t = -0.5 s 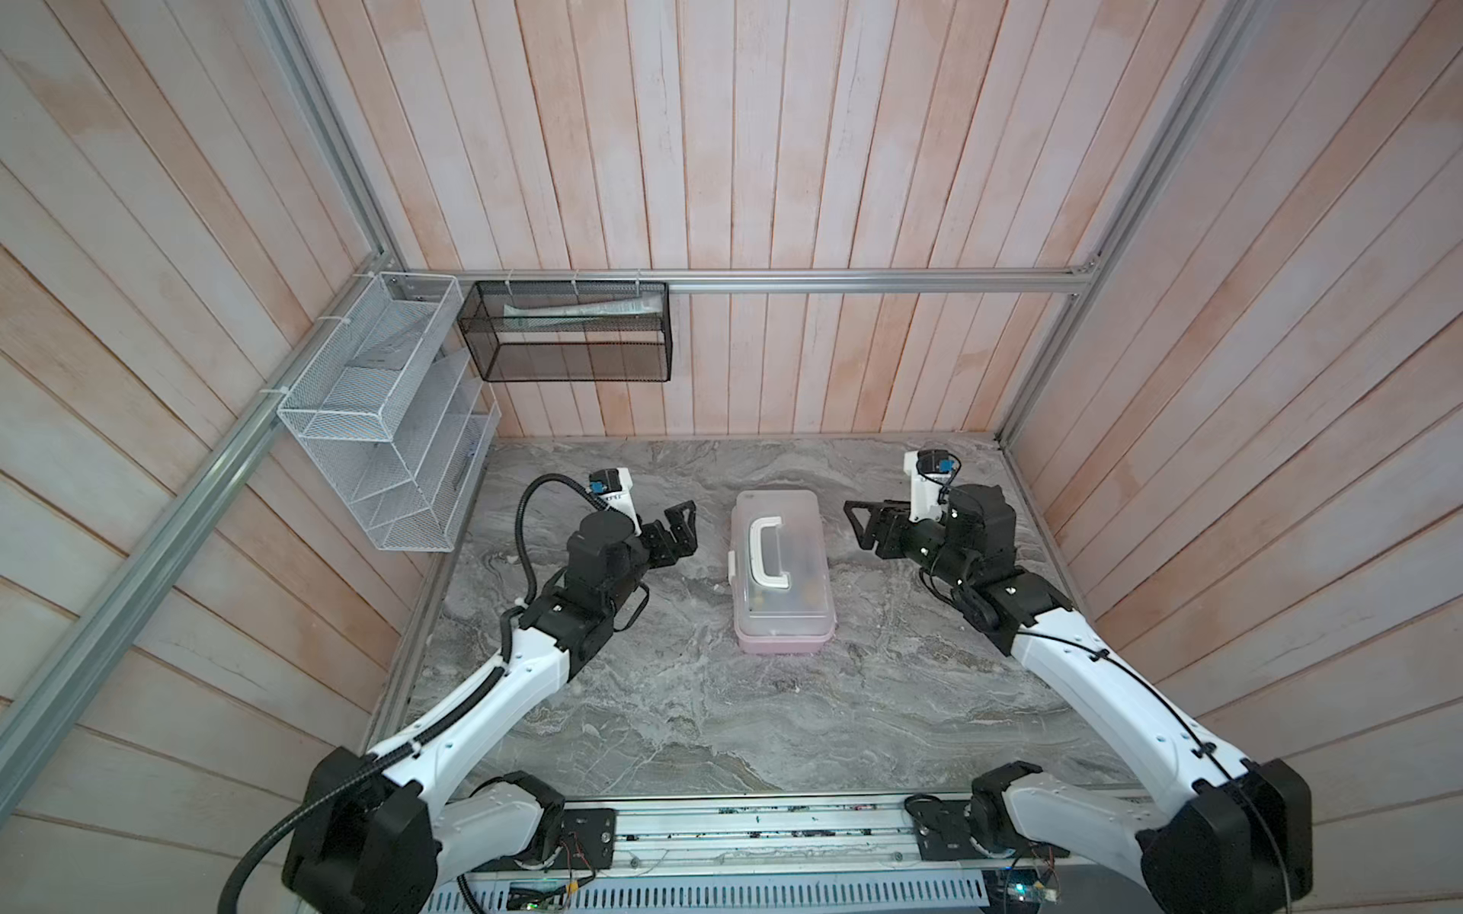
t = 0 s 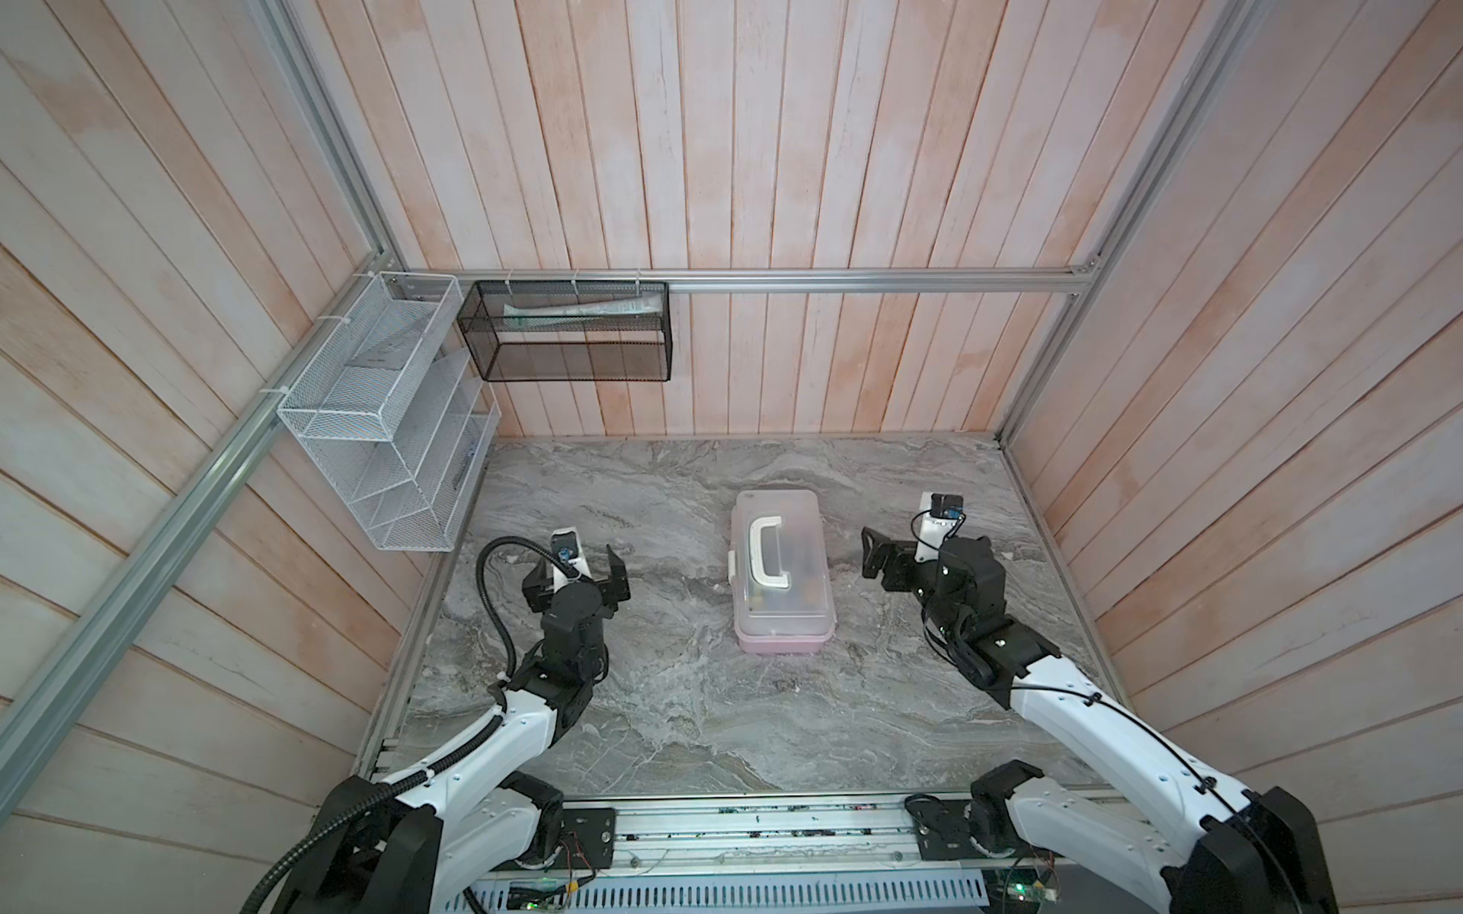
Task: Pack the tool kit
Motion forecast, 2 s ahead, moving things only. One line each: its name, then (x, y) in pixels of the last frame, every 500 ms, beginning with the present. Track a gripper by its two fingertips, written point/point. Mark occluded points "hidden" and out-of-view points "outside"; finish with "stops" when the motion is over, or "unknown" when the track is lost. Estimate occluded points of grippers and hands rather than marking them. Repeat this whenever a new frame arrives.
robot's left gripper: (547, 559)/(607, 549) (500, 581)/(557, 565) (528, 560)/(583, 553) stops
robot's right gripper: (866, 529)/(921, 531) (862, 525)/(919, 526) (885, 527)/(943, 531) (932, 546)/(990, 556) (951, 553)/(1008, 566)

